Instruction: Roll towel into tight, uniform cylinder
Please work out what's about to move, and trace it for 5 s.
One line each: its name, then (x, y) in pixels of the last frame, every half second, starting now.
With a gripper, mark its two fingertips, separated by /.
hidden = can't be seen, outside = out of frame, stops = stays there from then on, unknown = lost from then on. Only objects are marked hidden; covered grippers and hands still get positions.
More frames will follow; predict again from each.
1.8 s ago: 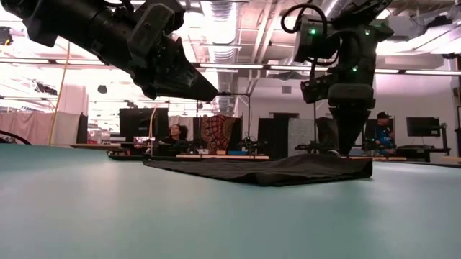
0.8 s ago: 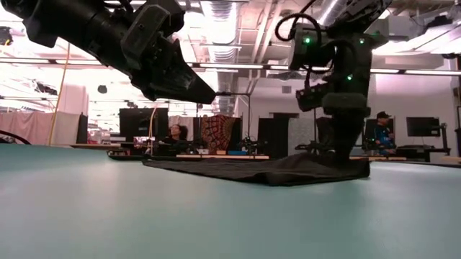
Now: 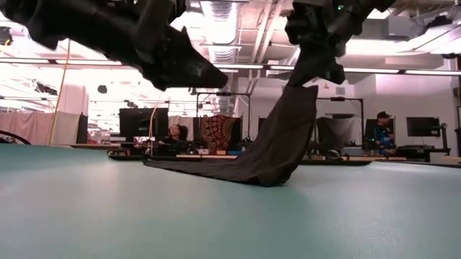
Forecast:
black towel with white tag: (264, 153) (259, 153) (258, 153) (258, 153) (258, 153) (258, 156) (261, 158) (267, 162) (272, 165) (275, 167) (276, 167)
robot's left gripper: (224, 81)/(227, 78) (274, 102)/(283, 107) (288, 99)/(300, 106) (284, 131)/(297, 135) (291, 133)/(306, 135) (308, 139)/(322, 147) (295, 169)/(296, 169) (270, 156)/(270, 156) (253, 160)/(253, 160) (288, 185)/(294, 195) (269, 170)/(277, 198)
robot's right gripper: (288, 92)/(288, 92) (278, 96)/(278, 96) (276, 95)/(276, 95) (274, 93)/(274, 93) (273, 92)/(273, 92) (272, 89)/(272, 89) (271, 86)/(271, 86) (290, 106)/(290, 107) (329, 145)/(329, 145) (338, 148)/(338, 148) (340, 149)/(340, 149)

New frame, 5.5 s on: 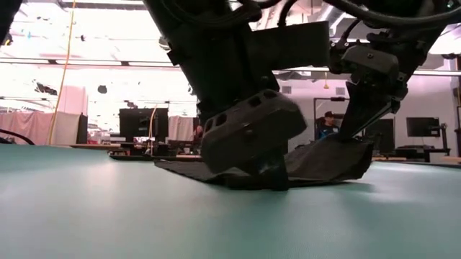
black towel with white tag: (277, 167) (264, 164) (246, 160) (230, 160) (227, 154) (227, 154) (227, 154) (230, 149) (245, 127) (243, 117) (239, 115)
robot's left gripper: (253, 200)/(257, 221) (240, 204)/(240, 204) (206, 159)/(206, 159) (201, 144)/(201, 144) (214, 125)/(214, 125) (213, 125)/(213, 125) (213, 125)/(213, 125) (209, 125)/(209, 125) (199, 116)/(199, 116) (184, 79)/(184, 79) (141, 82)/(141, 82)
robot's right gripper: (338, 148)/(338, 148) (340, 148)/(340, 148) (334, 144)/(334, 144) (377, 101)/(352, 101) (362, 157)/(330, 136) (345, 191)/(316, 168) (332, 184)/(315, 170) (319, 162)/(318, 161) (326, 76)/(326, 76) stops

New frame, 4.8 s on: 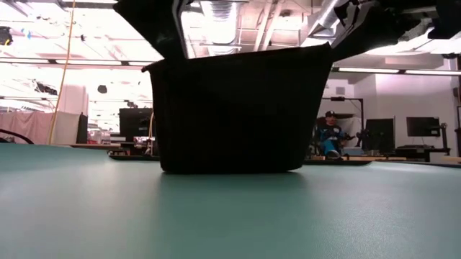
black towel with white tag: (238, 112) (241, 119) (253, 130) (265, 140) (271, 147) (267, 149) (264, 151) (260, 152) (256, 153) (240, 148) (220, 134)
robot's left gripper: (163, 79)/(163, 79) (148, 80)/(148, 80) (235, 59)/(236, 58) (255, 81)/(268, 80) (287, 95)/(307, 91) (276, 80)/(295, 78) (302, 139)/(326, 143) (312, 149)/(336, 162) (282, 162)/(299, 176) (235, 182)/(236, 183) (189, 119)/(189, 120)
robot's right gripper: (326, 73)/(326, 73) (325, 73)/(325, 73) (324, 72)/(324, 72) (320, 69)/(320, 69) (316, 65)/(316, 65) (280, 92)/(280, 92) (272, 96)/(272, 96) (272, 101)/(272, 101) (272, 102)/(272, 102) (275, 105)/(275, 105) (279, 102)/(279, 102)

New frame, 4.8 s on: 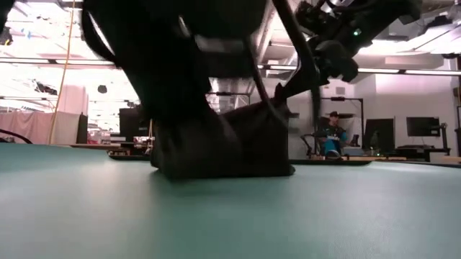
black towel with white tag: (227, 140) (210, 124) (219, 105) (229, 87) (229, 78) (225, 86) (234, 88) (243, 78) (231, 65) (223, 87) (225, 131)
robot's left gripper: (195, 152)/(195, 152) (185, 79)/(185, 79) (179, 22)/(179, 22) outside outside (192, 16)/(192, 16) (203, 23)/(203, 23) (200, 1)/(200, 1) outside outside (189, 93)/(189, 93)
robot's right gripper: (277, 105)/(277, 105) (284, 91)/(284, 91) (305, 14)/(305, 14) outside outside (281, 22)/(281, 22) (281, 18)/(281, 18) outside outside outside (287, 101)/(287, 101)

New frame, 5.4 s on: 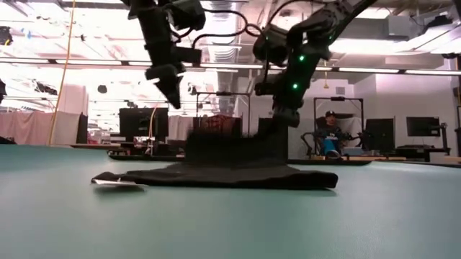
black towel with white tag: (227, 165) (236, 170) (241, 173) (241, 173) (241, 173) (241, 173) (237, 172) (228, 169) (220, 166) (216, 164) (212, 162)
robot's left gripper: (181, 108)/(180, 109) (193, 112)/(193, 109) (175, 133)/(173, 132) (144, 131)/(143, 131) (144, 153)/(144, 153) (146, 167)/(146, 167) (148, 166)/(148, 166) (148, 166)/(148, 166) (151, 162)/(151, 162) (146, 165)/(146, 165) (155, 156)/(155, 156)
robot's right gripper: (274, 133)/(274, 133) (275, 124)/(276, 122) (274, 92)/(274, 94) (233, 94)/(229, 92) (170, 149)/(171, 138) (165, 183)/(168, 170) (172, 183)/(174, 176) (157, 158)/(157, 158) (153, 147)/(153, 147) (157, 142)/(157, 142) (147, 123)/(147, 123)

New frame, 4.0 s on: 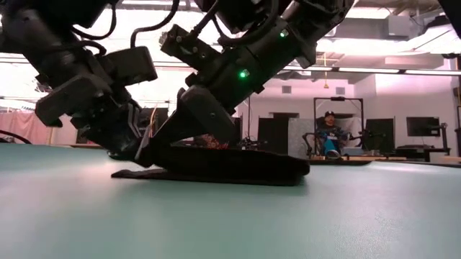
black towel with white tag: (220, 166) (216, 164) (212, 162) (209, 160) (210, 162) (211, 162) (211, 163) (211, 163) (207, 165) (202, 167) (200, 171)
robot's left gripper: (151, 162)/(151, 162) (146, 165)/(146, 165) (155, 156)/(155, 156) (154, 190)/(154, 190) (153, 190)/(153, 190) (153, 191)/(153, 191) (152, 191)/(152, 191) (154, 190)/(154, 190) (154, 189)/(154, 189) (155, 146)/(155, 146) (155, 110)/(155, 110)
robot's right gripper: (153, 147)/(153, 147) (157, 142)/(157, 142) (147, 123)/(147, 123) (150, 127)/(150, 127) (140, 130)/(140, 130) (138, 134)/(139, 133) (137, 134)/(142, 131) (138, 103)/(142, 103) (222, 113)/(216, 110) (230, 154)/(225, 150) (223, 186)/(219, 178)

